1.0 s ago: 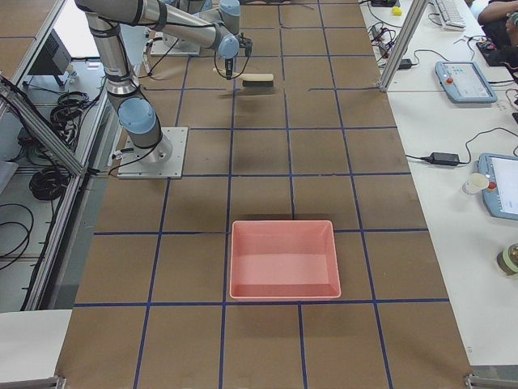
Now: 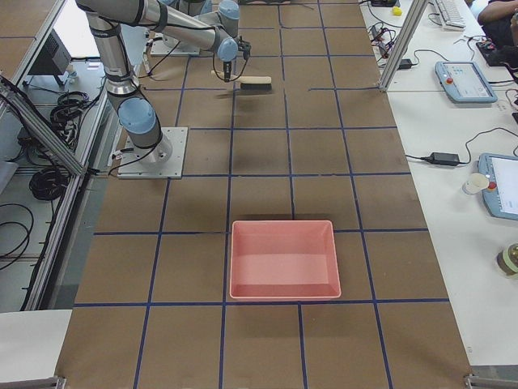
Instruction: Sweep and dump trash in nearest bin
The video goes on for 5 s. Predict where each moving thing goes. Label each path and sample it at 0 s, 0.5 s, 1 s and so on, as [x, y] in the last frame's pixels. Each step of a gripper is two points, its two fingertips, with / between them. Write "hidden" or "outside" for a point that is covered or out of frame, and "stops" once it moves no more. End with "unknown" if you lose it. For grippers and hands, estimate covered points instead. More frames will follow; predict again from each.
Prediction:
beige dustpan: hidden hidden hidden hidden hidden hidden hidden hidden [320, 3] [323, 27] [326, 51]
robot's left gripper: outside outside outside outside outside outside outside outside outside [289, 8]/[287, 11] [293, 30]/[291, 34]
robot's right gripper: [227, 79]/[227, 82] [227, 76]/[227, 84] [231, 70]/[231, 83] [244, 64]/[244, 77] [271, 61]/[268, 75] [294, 49]/[291, 64] [300, 58]/[298, 73] stops

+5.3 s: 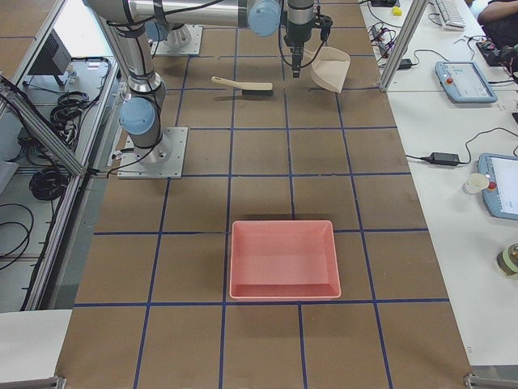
beige hand brush with black bristles: [250, 87] [250, 87] [250, 87] [250, 88] [250, 88] [250, 88] [250, 88] [249, 94] [246, 102] stops
beige dustpan: [328, 66] [325, 74] [321, 81] [319, 86] stops
robot's left gripper: [295, 47]/[293, 51] [293, 63]/[291, 67] [290, 66]/[288, 70] [285, 69]/[284, 73] [287, 63]/[283, 73] [292, 45]/[288, 56] [285, 2]/[283, 12] outside stops
robot's right gripper: [299, 60]/[296, 76] [298, 61]/[296, 76] [298, 61]/[296, 77] [298, 61]/[295, 77] [298, 61]/[295, 77] [298, 61]/[295, 77] [297, 61]/[295, 77] [291, 60]/[288, 76] stops

